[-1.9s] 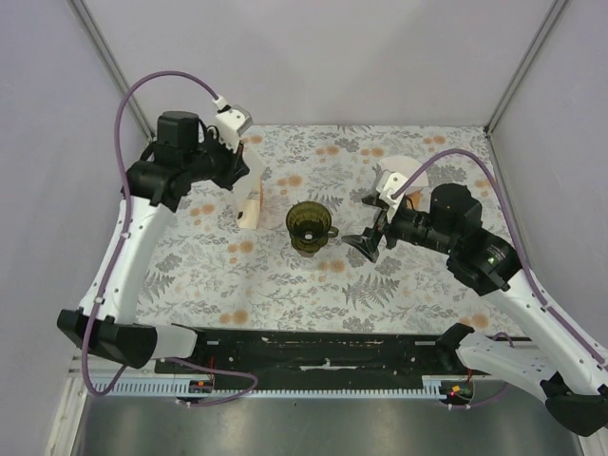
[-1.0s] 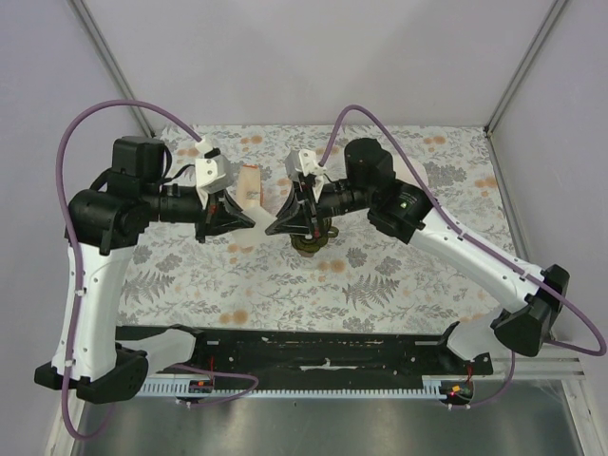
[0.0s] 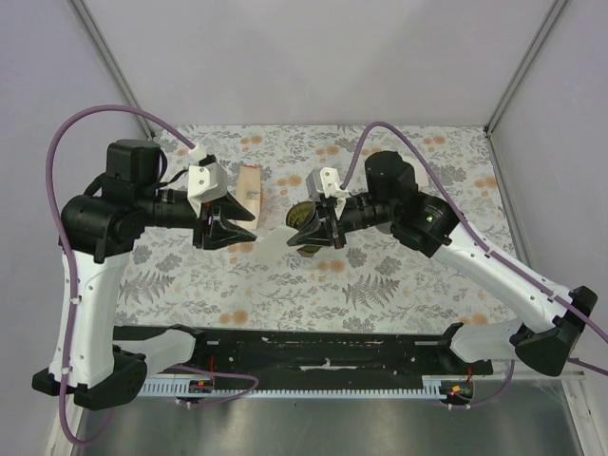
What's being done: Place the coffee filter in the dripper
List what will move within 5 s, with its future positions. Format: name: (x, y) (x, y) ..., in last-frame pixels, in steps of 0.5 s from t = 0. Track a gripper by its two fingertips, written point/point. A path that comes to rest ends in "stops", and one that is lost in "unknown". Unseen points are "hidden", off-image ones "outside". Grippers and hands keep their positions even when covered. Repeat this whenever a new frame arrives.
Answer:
white paper coffee filter: (275, 244) (277, 243) (279, 241) (281, 239) (282, 238) (284, 236) (286, 234) (287, 233) (289, 231) stops
robot's left gripper: (255, 219)/(256, 236) (257, 220)/(257, 235) (256, 217)/(258, 232) (260, 217)/(262, 223) (262, 212)/(263, 216) (269, 222)/(270, 227) (267, 229)/(268, 237) (260, 217)/(262, 238) (266, 226)/(267, 236) (269, 233)/(269, 234) (269, 231)/(269, 231)

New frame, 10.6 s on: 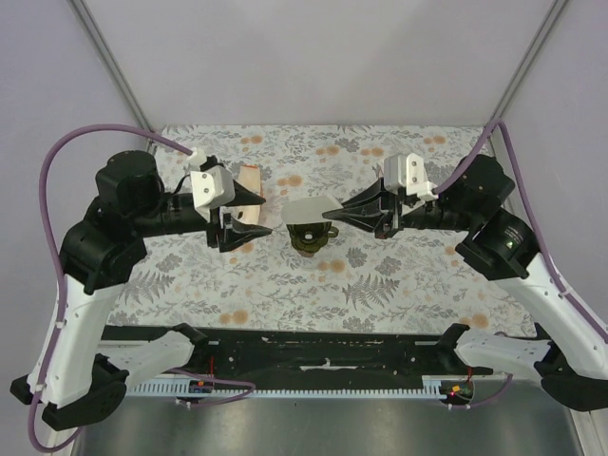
robot's left gripper: (267, 202)/(272, 228) (292, 212)/(292, 212) (298, 218)/(298, 218) (298, 210)/(300, 229) (307, 222)/(307, 233) (307, 221)/(308, 223) (308, 223)/(308, 225) (310, 225)/(310, 228) (307, 215)/(308, 218) (306, 219)/(307, 227) (306, 224)/(306, 226)
robot's right gripper: (324, 210)/(324, 210) (311, 208)/(311, 208) (305, 216)/(304, 205) (316, 234)/(316, 234) stops

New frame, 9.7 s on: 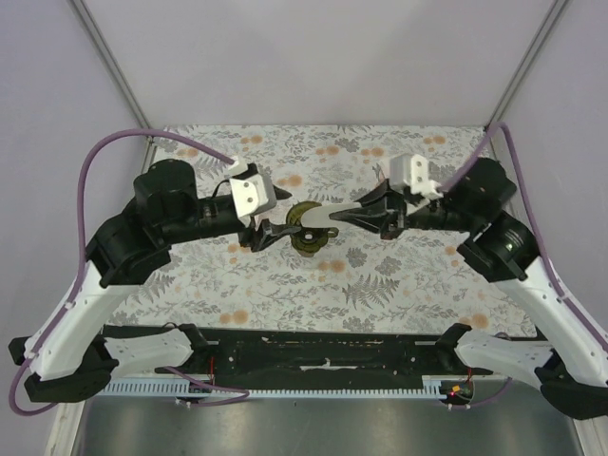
white paper coffee filter: (330, 215) (329, 224) (328, 232) (327, 241) (326, 250) (325, 259) (324, 268) (323, 277) (322, 286) (321, 295) (320, 304)
robot's left gripper: (293, 197)/(301, 226) (312, 182)/(318, 216) (319, 208)/(319, 208) (298, 266)/(298, 266) (300, 301)/(300, 301) (297, 306)/(297, 306) stops
robot's right gripper: (331, 212)/(331, 212) (341, 189)/(341, 189) (327, 196)/(328, 177) (355, 267)/(351, 215) (350, 288)/(350, 256) (338, 303)/(338, 283) (324, 307)/(323, 295) (318, 298)/(318, 297) stops

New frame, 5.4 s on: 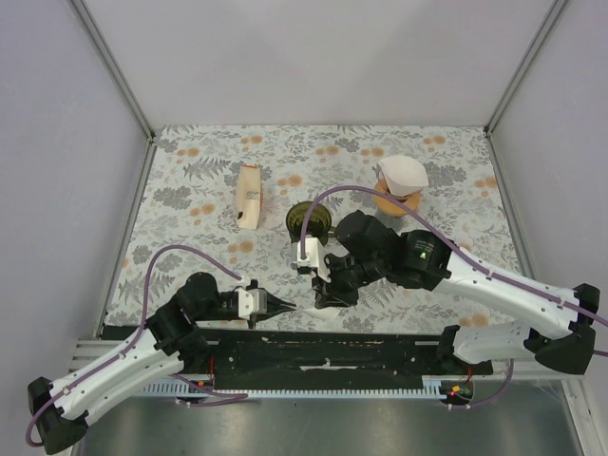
white paper coffee filter: (319, 311) (318, 306) (317, 300) (317, 295) (316, 290) (315, 285) (314, 280) (313, 275) (312, 270) (311, 265) (310, 260)
robot's left gripper: (297, 307)/(297, 307) (297, 307)/(297, 307) (297, 306)/(297, 306) (299, 285)/(299, 310) (297, 226)/(302, 270) (307, 251)/(307, 251) (302, 260)/(302, 260) (308, 256)/(308, 256) stops
robot's right gripper: (316, 306)/(315, 301) (315, 315)/(314, 304) (317, 315)/(316, 306) (324, 296)/(324, 296) (340, 255)/(340, 255) (309, 256)/(309, 256) (333, 278)/(333, 250) (325, 291)/(321, 263) (318, 288)/(315, 259) stops

